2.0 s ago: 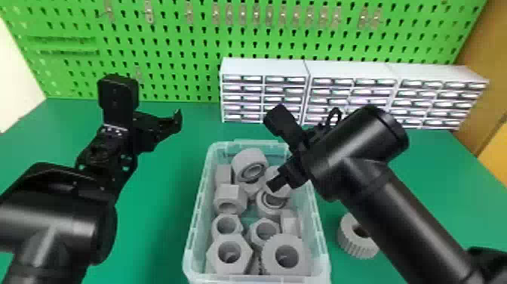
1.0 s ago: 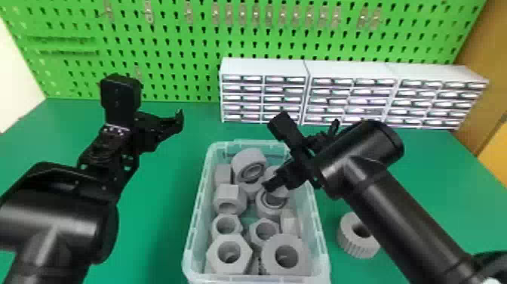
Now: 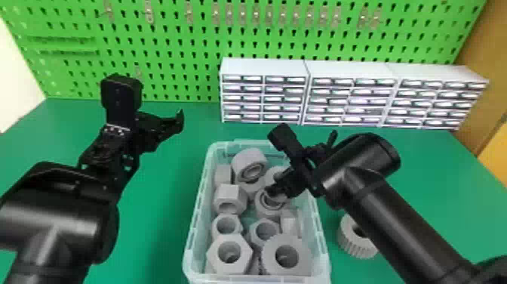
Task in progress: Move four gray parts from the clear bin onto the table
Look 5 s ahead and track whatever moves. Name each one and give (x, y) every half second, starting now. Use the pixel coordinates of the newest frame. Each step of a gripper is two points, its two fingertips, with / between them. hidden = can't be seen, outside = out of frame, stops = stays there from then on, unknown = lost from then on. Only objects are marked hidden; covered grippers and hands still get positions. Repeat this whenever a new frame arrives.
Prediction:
small gray gear: (278, 181) (277, 178) (275, 158) (294, 138) (331, 144) (361, 168) (379, 195) (379, 202) (376, 205) (374, 208) (373, 211)
robot's right gripper: (267, 190)/(273, 184) (266, 188)/(272, 182) (264, 170)/(270, 164) (280, 147)/(287, 141) (320, 151)/(328, 146) (349, 177)/(357, 173) (363, 197)/(371, 194) (362, 205)/(370, 202) (361, 206)/(369, 203) (359, 208)/(378, 201) (358, 206)/(378, 199)

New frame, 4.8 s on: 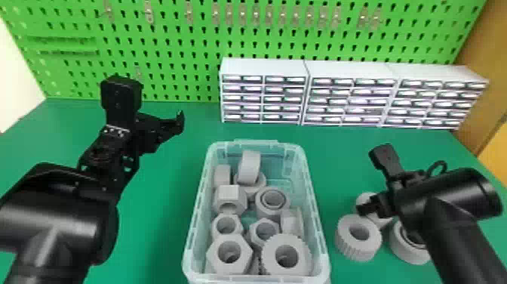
robot's right gripper: (359, 208)/(380, 201) (348, 188)/(369, 181) (321, 163)/(341, 154) (284, 169)/(303, 159) (280, 187)/(299, 178) (282, 187)/(301, 178) (279, 187)/(298, 177) (271, 182)/(290, 173) (265, 180)/(282, 177) (263, 169)/(280, 165) (256, 165)/(273, 159)

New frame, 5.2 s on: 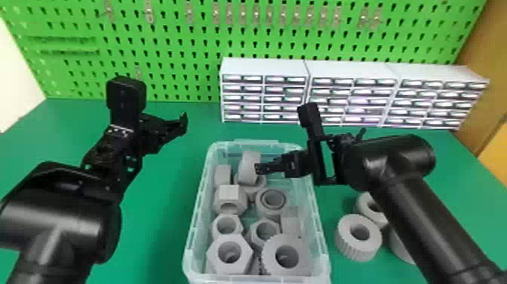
robot's right gripper: (255, 167)/(272, 162) (254, 171)/(271, 167) (250, 178)/(267, 174) (241, 179)/(257, 173) (237, 181)/(253, 174) (239, 173)/(255, 166) (239, 174)/(254, 167) (238, 179)/(252, 172) (239, 180)/(253, 173) (234, 178)/(249, 171) (235, 178)/(244, 174)

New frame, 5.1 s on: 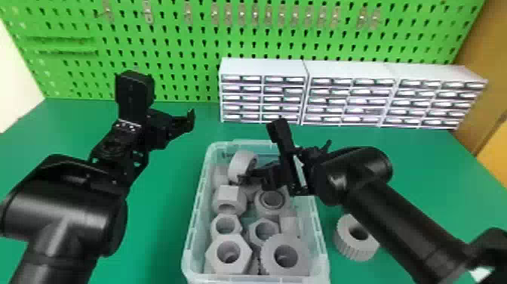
small gray bearing: (242, 167) (242, 167) (233, 148) (250, 133) (328, 132) (393, 171) (437, 209) (450, 221) (437, 220) (421, 216) (411, 211)
large gray bearing: hidden hidden hidden (413, 242) (414, 241) (414, 242) (411, 245) (407, 249) stops
robot's left gripper: (150, 97)/(193, 111) (149, 98)/(192, 112) (148, 101)/(191, 114) (144, 103)/(187, 116) stops
robot's right gripper: (238, 178)/(243, 175) (236, 178)/(241, 176) (228, 159)/(233, 157) (243, 143)/(249, 141) (318, 142)/(325, 140) (380, 176)/(388, 175) (431, 219)/(440, 222) (440, 220)/(449, 222) (423, 219)/(432, 222) (414, 221)/(430, 224) (407, 219)/(433, 224)

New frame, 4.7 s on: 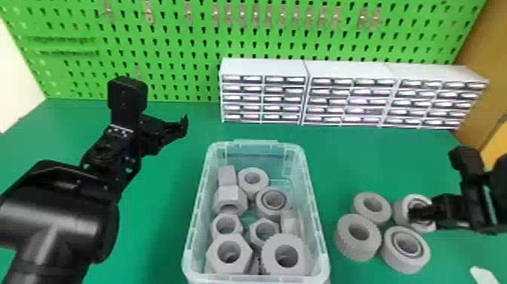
small gray bearing: (415, 213) (409, 209) (400, 204) (396, 202) stops
robot's left gripper: (143, 103)/(186, 117) (142, 104)/(185, 117) (140, 103)/(184, 117) (136, 103)/(180, 116) (128, 99)/(174, 110) (117, 89)/(166, 98) (120, 86)/(169, 94) stops
robot's right gripper: (410, 219)/(434, 224) (406, 217)/(431, 222) (418, 179)/(445, 182) (423, 141)/(452, 141) (460, 124)/(496, 127) (476, 135)/outside (421, 128)/(454, 130) (406, 134)/(438, 137) (407, 131)/(439, 133) (406, 131)/(437, 132) (421, 128)/(454, 130)

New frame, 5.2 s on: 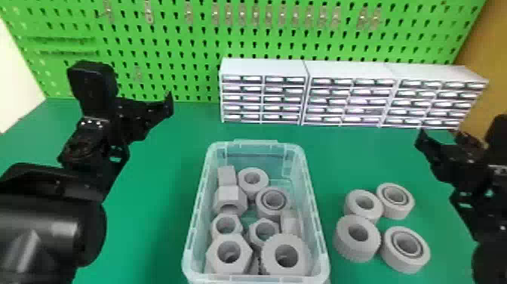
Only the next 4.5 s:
robot's right gripper: (425, 129)/(459, 131) (419, 130)/(452, 132) (418, 129)/(451, 131) (415, 128)/(448, 130) stops

